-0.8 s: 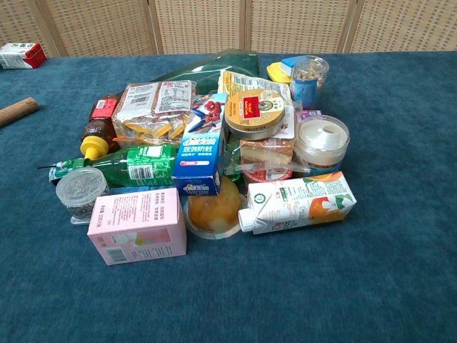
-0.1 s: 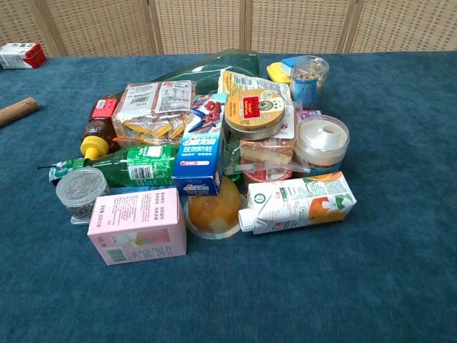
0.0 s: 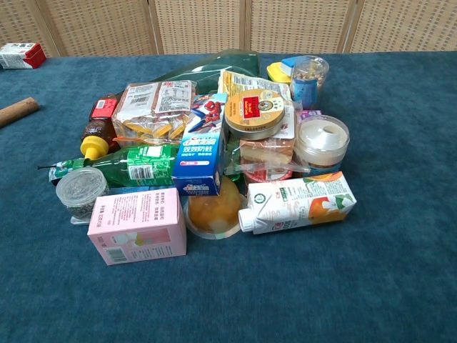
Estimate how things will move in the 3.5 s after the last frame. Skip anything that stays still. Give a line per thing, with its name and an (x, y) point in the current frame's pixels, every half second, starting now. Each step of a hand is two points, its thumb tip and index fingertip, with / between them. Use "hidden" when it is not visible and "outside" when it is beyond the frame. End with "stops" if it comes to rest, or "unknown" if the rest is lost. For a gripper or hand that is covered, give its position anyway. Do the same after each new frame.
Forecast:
small green toy tank: (66, 171) (66, 171) (66, 171) (66, 171) (66, 171) (65, 172) (54, 159) (10, 59)
five-fingered robot hand: outside outside (9, 175)/(38, 135) (32, 185)/(60, 147) (52, 190)/(76, 153) (58, 191)/(76, 160) (58, 175)/(64, 146) (9, 78)/(9, 41)

